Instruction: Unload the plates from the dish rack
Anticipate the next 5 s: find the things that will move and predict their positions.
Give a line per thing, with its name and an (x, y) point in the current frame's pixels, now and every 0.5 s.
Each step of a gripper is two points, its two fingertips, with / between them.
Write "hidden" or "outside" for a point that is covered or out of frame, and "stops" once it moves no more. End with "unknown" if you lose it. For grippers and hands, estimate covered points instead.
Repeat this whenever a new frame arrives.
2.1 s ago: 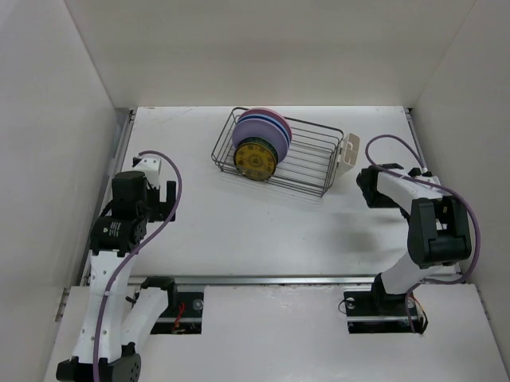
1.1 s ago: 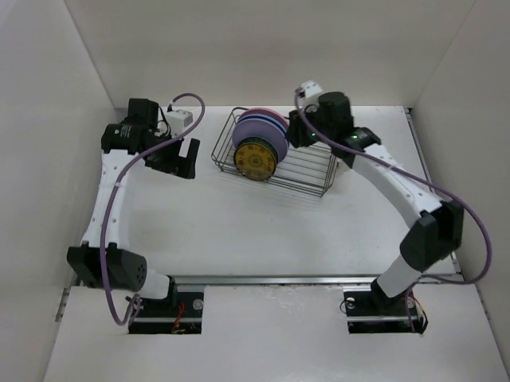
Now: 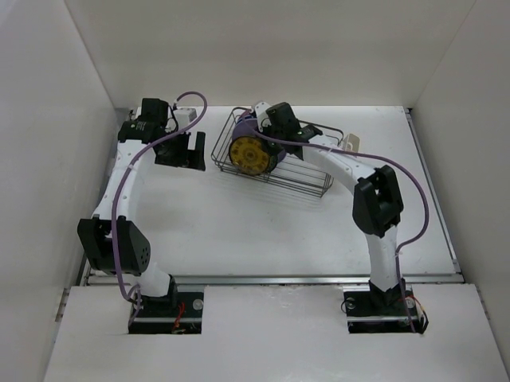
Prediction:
yellow patterned plate: (249, 155) (249, 143) (225, 183) (213, 231) stops
teal patterned plate: (257, 156) (257, 156) (257, 156) (257, 156) (257, 156) (257, 156) (257, 156) (258, 156) (258, 155) (254, 152) (250, 136)
robot's left gripper: (179, 165)/(205, 168) (175, 160)/(201, 162) (153, 154)/(181, 150) (145, 158)/(175, 155) (144, 160)/(174, 159) (148, 166)/(178, 166) (148, 170)/(177, 170) (148, 171)/(178, 171) (150, 174)/(178, 174) stops
robot's right gripper: (264, 149)/(264, 149) (270, 123)/(270, 123) (236, 187)/(236, 187) (224, 220)/(232, 210) (243, 145)/(258, 136) (269, 135)/(283, 130) (267, 139)/(285, 130) (266, 159)/(276, 152) (264, 145)/(277, 137) (264, 145)/(268, 143) (273, 133)/(273, 133)

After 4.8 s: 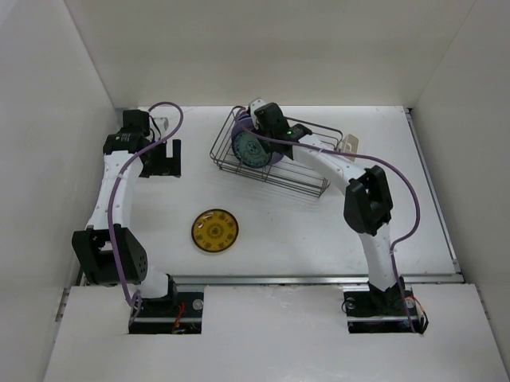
teal patterned plate: (252, 150) (248, 112) (219, 222) (221, 235) stops
purple plate: (258, 141) (258, 141) (258, 141) (258, 141) (258, 141) (258, 141) (254, 134) (256, 133) (254, 116) (263, 180) (277, 237)
robot's left gripper: (150, 175)/(179, 175) (151, 175)/(180, 175) (149, 174)/(179, 174) (149, 177)/(179, 177) (155, 181)/(183, 181) stops
robot's right gripper: (269, 142)/(269, 142) (271, 109)/(271, 109) (235, 208)/(235, 208) (226, 217)/(234, 205) (267, 119)/(277, 116) (272, 128)/(280, 126) (280, 133)/(280, 133) (283, 131)/(283, 131) (289, 110)/(289, 110) (298, 179)/(298, 179) (307, 230)/(307, 230)

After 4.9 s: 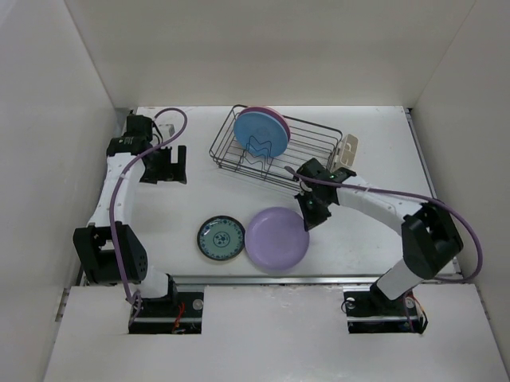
blue plate: (261, 135) (261, 135) (261, 135) (260, 133) (257, 128) (264, 134) (259, 114) (261, 150) (275, 219) (276, 226) (277, 232)
pink plate: (263, 129) (263, 129) (263, 129) (262, 128) (259, 124) (261, 132) (261, 145) hidden (261, 145) stops
wire dish rack: (277, 151) (277, 151) (277, 151) (276, 151) (272, 147) (278, 154) (280, 163) stops
robot's left gripper: (158, 181)/(186, 181) (157, 180)/(185, 180) (154, 177)/(182, 178) (150, 177)/(180, 179) (151, 179)/(180, 180) (151, 179)/(180, 181) (152, 180)/(181, 182) (152, 183)/(181, 184) (155, 186)/(184, 187) (155, 190)/(184, 191) (155, 190)/(184, 192)
robot's right gripper: (306, 229)/(306, 229) (293, 209)/(306, 206) (274, 132)/(285, 130) (277, 125)/(287, 123) (281, 126)/(281, 126) (291, 127)/(291, 127) (293, 110)/(293, 110) (292, 144)/(292, 144) (303, 215)/(303, 215) (304, 222)/(304, 222) (303, 224)/(306, 223)

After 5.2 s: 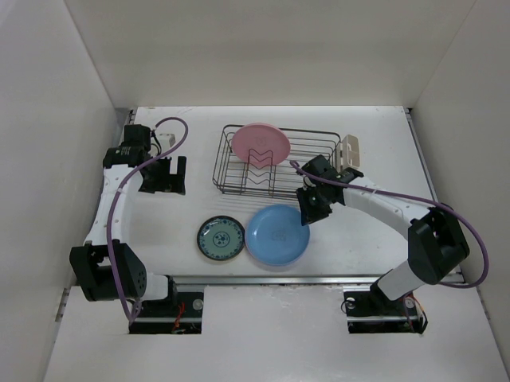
pink plate: (261, 145) (261, 145) (261, 145) (261, 145) (261, 145) (260, 143) (267, 139) (265, 123) (263, 153) (273, 223) (278, 236)
robot's right gripper: (302, 224)/(308, 223) (299, 223)/(308, 221) (290, 208)/(305, 203) (270, 144)/(291, 138) (273, 140)/(290, 134) (286, 141)/(288, 140) (293, 136)/(295, 135) (295, 121)/(297, 120) (292, 164)/(293, 163) (297, 224)/(304, 221) (294, 226)/(311, 219)

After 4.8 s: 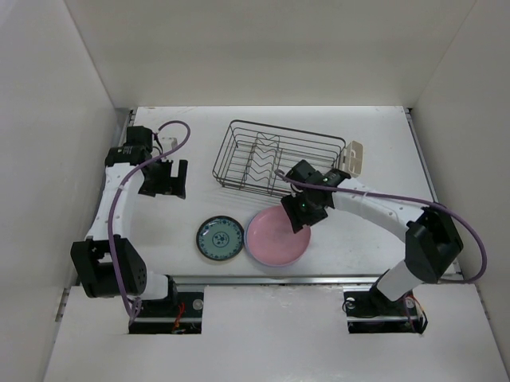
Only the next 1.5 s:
robot's left gripper: (156, 194)/(185, 196) (154, 193)/(183, 195) (135, 184)/(167, 184) (135, 184)/(167, 183)
robot's right gripper: (294, 231)/(309, 225) (299, 188)/(324, 183) (483, 161)/(499, 193) (462, 159)/(486, 190)

